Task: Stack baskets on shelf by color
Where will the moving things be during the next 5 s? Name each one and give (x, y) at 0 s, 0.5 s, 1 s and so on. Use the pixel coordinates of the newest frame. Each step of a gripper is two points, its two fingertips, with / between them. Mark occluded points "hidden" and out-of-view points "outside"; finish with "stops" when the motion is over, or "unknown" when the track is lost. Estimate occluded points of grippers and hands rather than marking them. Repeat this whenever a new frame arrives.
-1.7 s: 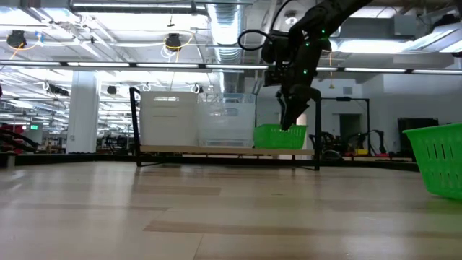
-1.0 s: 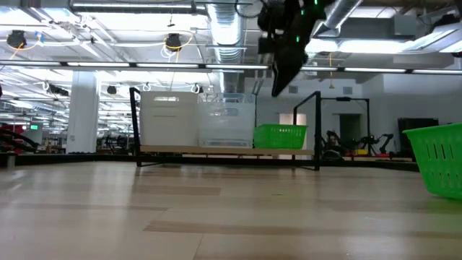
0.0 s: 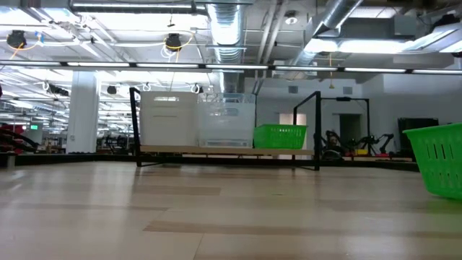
green plastic basket: (443, 160) (443, 160) (443, 160) (398, 90) (304, 57) (278, 85) (281, 112) (283, 121) (283, 124) (282, 132) (282, 134)
robot's right gripper: outside/(416, 13) outside outside outside (277, 30)/(277, 30) (273, 86)/(273, 86) (282, 113)/(282, 113) (282, 120)/(282, 120) (285, 121)/(283, 121) (281, 82)/(278, 85) outside/(338, 5)

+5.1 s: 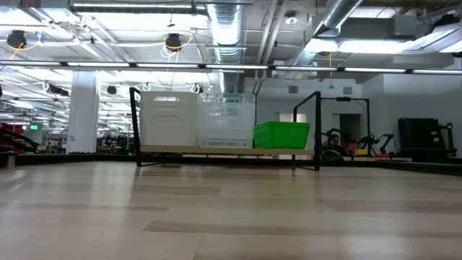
green plastic basket: hidden hidden hidden hidden hidden (286, 49) (283, 77) (280, 101) (281, 113) (283, 115) (283, 121)
robot's left gripper: outside outside outside outside outside outside (120, 2)/outside (117, 5)/outside stops
robot's right gripper: outside outside outside outside (312, 29)/(312, 30) (281, 35)/(281, 35) (281, 90)/(280, 90) (289, 102)/(288, 102) (291, 116)/(291, 116) (295, 118)/(294, 118) (295, 118)/(292, 117)

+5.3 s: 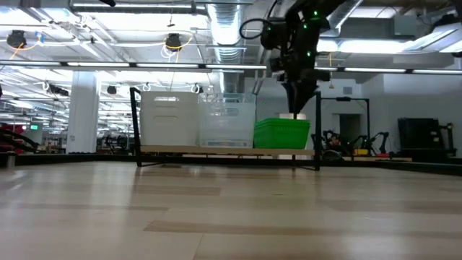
robot's left gripper: (115, 7)/outside (118, 2)/outside outside outside (102, 14)/outside (102, 12)/outside (107, 35)/(101, 18) (115, 68)/(110, 53) stops
robot's right gripper: (296, 115)/(291, 113) (288, 42)/(287, 47) (334, 6)/(334, 21) (349, 29)/(348, 47) (351, 58)/(354, 72) (355, 29)/(352, 45) (371, 46)/(367, 60) (365, 72)/(361, 84) (370, 72)/(363, 84) (375, 70)/(365, 84) (375, 70)/(365, 84)

